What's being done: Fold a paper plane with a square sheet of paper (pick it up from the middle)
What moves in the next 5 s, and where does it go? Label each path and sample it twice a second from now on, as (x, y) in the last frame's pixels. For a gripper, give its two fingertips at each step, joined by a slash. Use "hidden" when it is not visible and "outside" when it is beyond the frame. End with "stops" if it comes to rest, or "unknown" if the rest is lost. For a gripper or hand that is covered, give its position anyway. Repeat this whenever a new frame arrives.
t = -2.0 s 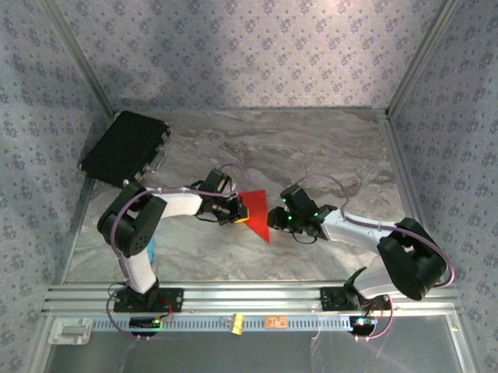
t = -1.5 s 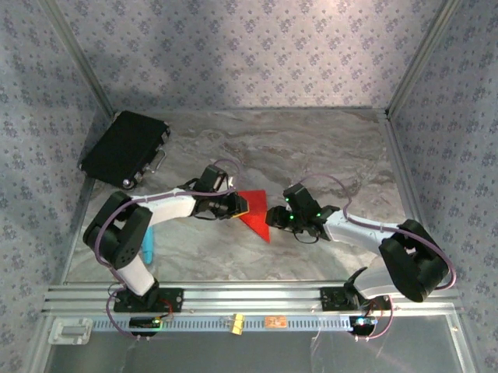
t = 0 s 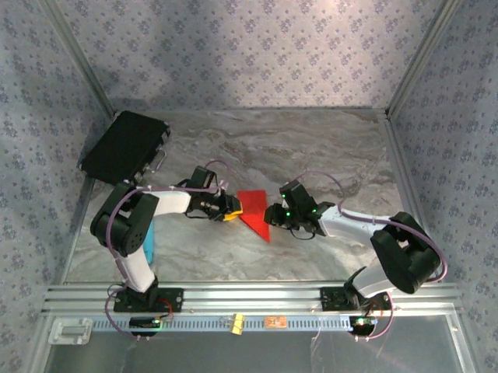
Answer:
robot's left gripper: (237, 215)/(242, 211) (240, 212)/(244, 209) (242, 209)/(246, 206) (244, 204)/(247, 202) (243, 205)/(243, 204) (243, 207)/(246, 205) (244, 205)/(245, 205) stops
robot's right gripper: (266, 218)/(272, 220) (268, 217)/(278, 219) (267, 217)/(278, 218) (264, 217)/(276, 216) (269, 223)/(280, 218) (267, 229)/(276, 222) (257, 237)/(264, 228) (259, 233)/(266, 226) stops

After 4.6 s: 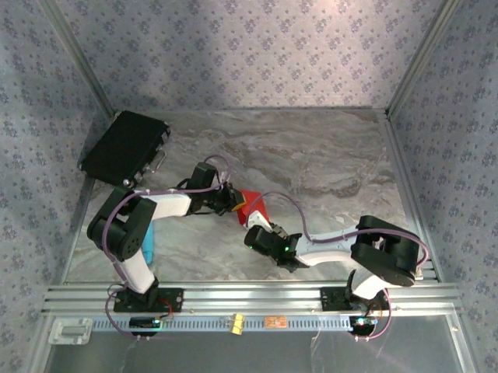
robot's left gripper: (245, 203)/(246, 202) (245, 203)/(246, 202) (245, 203)/(246, 202) (245, 203)/(246, 202) (237, 205)/(245, 199) (229, 200)/(238, 192) (235, 203)/(241, 198) (244, 207)/(246, 205) (249, 205)/(251, 203) stops

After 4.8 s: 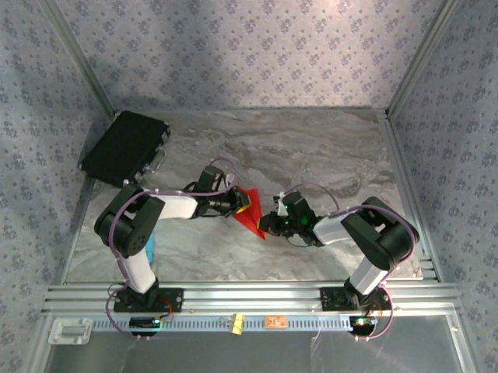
robot's right gripper: (258, 226)/(258, 226) (258, 226)/(258, 226) (258, 225)/(258, 226) (258, 225)/(258, 226) (258, 225)/(258, 226) (259, 228)/(261, 229) (260, 232)/(262, 233) (261, 234)/(263, 235) (263, 236)/(264, 237) (264, 238)/(265, 238) (265, 239)/(267, 240)

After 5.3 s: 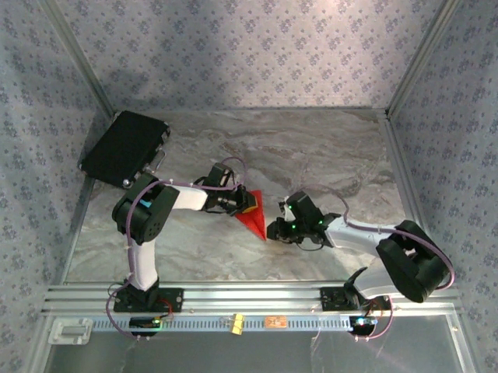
robot's right gripper: (266, 235)/(269, 236) (249, 223)/(249, 223) (251, 229)/(251, 229) (252, 222)/(252, 222) (257, 231)/(257, 231) (263, 237)/(263, 237) (269, 245)/(269, 245) (265, 231)/(266, 231) (255, 220)/(255, 220) (258, 225)/(258, 225) (257, 224)/(258, 224)

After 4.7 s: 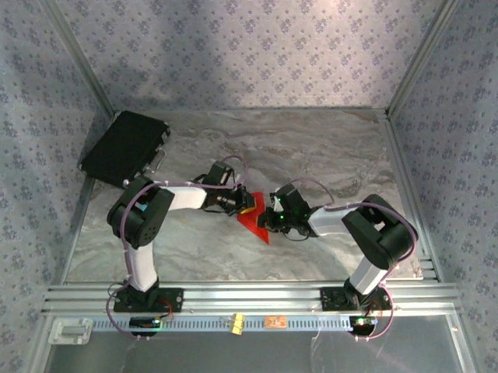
robot's left gripper: (255, 208)/(256, 207) (257, 211)/(257, 211) (251, 204)/(251, 204) (246, 196)/(247, 196) (243, 194)/(244, 193) (245, 188)/(248, 187) (248, 201)/(249, 201) stops
robot's right gripper: (257, 224)/(258, 224) (257, 224)/(258, 224) (257, 224)/(258, 224) (259, 224)/(259, 224) (262, 225)/(262, 225) (262, 227)/(262, 227) (263, 228)/(263, 228) (251, 216)/(252, 216) (259, 226)/(259, 226) (269, 238)/(269, 238) (276, 248)/(277, 248)

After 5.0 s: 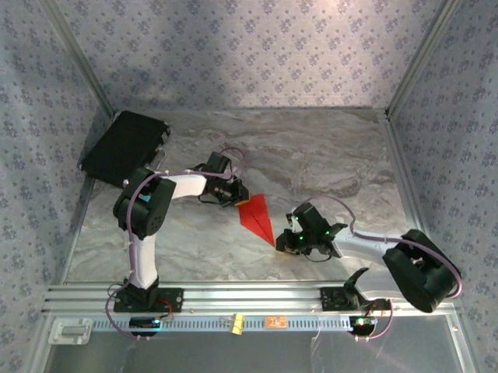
robot's right gripper: (276, 247)/(277, 248) (263, 229)/(264, 229) (270, 244)/(271, 244) (281, 249)/(282, 249) (282, 240)/(285, 241) (275, 235)/(280, 237) (271, 238)/(277, 241) (269, 239)/(276, 243) stops

